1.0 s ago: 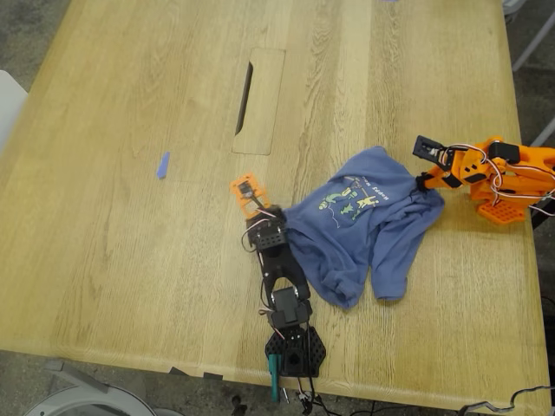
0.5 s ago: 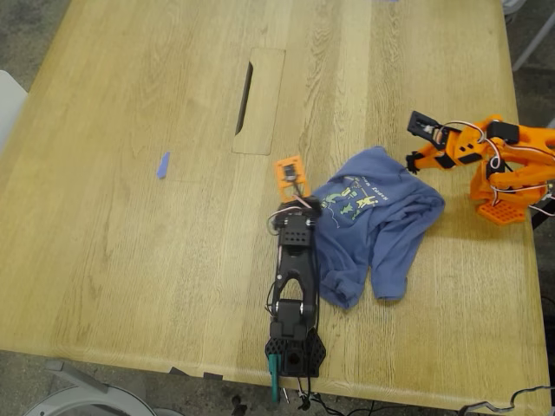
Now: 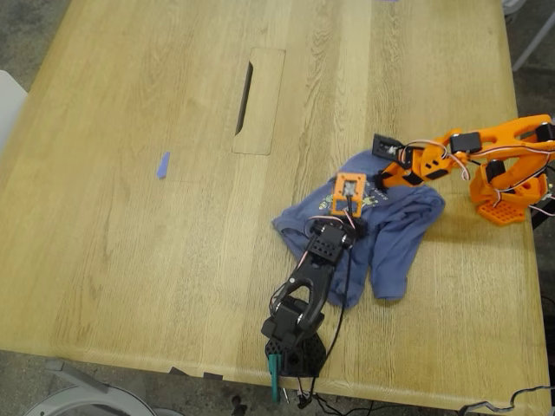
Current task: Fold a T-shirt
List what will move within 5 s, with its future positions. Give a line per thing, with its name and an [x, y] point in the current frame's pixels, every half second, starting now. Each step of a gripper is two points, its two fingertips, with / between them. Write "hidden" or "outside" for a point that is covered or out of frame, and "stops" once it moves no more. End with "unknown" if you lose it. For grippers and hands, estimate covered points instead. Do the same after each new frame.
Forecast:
left gripper: [357, 230]/[356, 225] [329, 232]/[326, 229] [304, 234]/[301, 231] [287, 235]/[283, 231] [264, 241]/[261, 237] [245, 262]/[241, 259] [239, 289]/[235, 288] [241, 311]/[237, 310] [240, 314]/[236, 314] stops
right gripper: [374, 185]/[371, 179] [383, 193]/[380, 187] [398, 197]/[395, 190] [412, 189]/[410, 182] [415, 170]/[414, 164] [431, 142]/[432, 136] [464, 122]/[465, 116] [496, 134]/[498, 129] [507, 146]/[510, 142] stops

